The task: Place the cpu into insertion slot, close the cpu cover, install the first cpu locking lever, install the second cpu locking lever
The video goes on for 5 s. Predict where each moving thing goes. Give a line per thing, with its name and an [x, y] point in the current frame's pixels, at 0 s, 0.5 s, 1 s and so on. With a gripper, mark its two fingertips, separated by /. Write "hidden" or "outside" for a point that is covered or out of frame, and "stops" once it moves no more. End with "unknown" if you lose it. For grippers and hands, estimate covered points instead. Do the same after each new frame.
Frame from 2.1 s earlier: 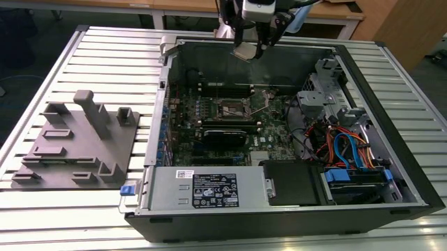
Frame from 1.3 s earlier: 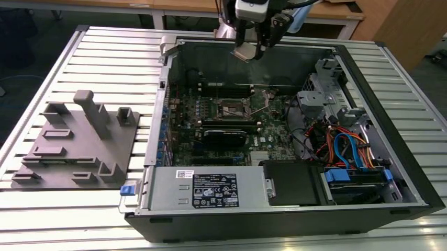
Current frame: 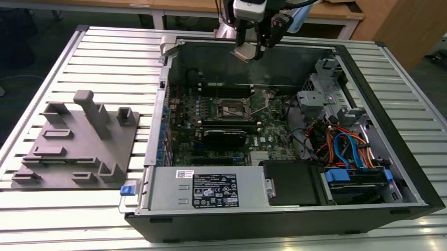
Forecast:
gripper: [256, 64]/[240, 54] [256, 64]/[240, 54] [256, 65]/[241, 54] [255, 66]/[242, 54] [255, 67]/[243, 54] [255, 67]/[243, 55] [255, 67]/[243, 55] [255, 67]/[243, 55] [255, 69]/[243, 56] [254, 72]/[244, 59] [253, 74]/[245, 61]

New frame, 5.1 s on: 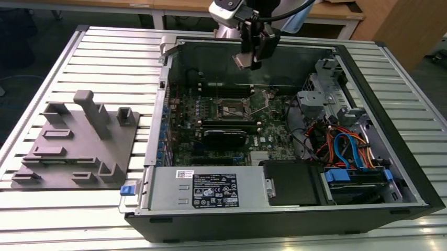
silver cpu chip: [244, 60] [244, 60] [244, 60] [244, 60] [244, 61] [244, 63] [244, 66] [243, 68] [243, 70] [242, 74] [242, 77]
gripper: [253, 75]/[245, 61] [253, 75]/[245, 61] [253, 75]/[245, 61] [253, 75]/[245, 61] [253, 76]/[245, 62] [252, 78]/[246, 65] [250, 82]/[246, 68] [249, 84]/[245, 70] [248, 87]/[245, 73] [247, 89]/[245, 76] [246, 91]/[244, 78]

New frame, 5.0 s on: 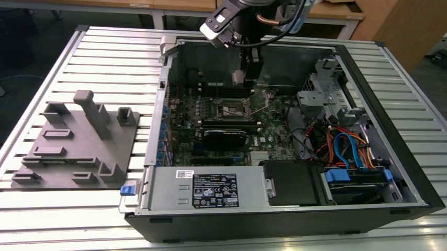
silver cpu chip: [242, 77] [242, 77] [242, 77] [242, 77] [242, 77] [241, 79] [240, 81] [240, 84] [239, 87] stops
gripper: [246, 91]/[244, 78] [246, 92]/[244, 78] [246, 92]/[244, 78] [246, 92]/[244, 78] [246, 92]/[244, 78] [246, 93]/[244, 79] [245, 96]/[243, 82] [245, 99]/[242, 85] [244, 101]/[242, 88] stops

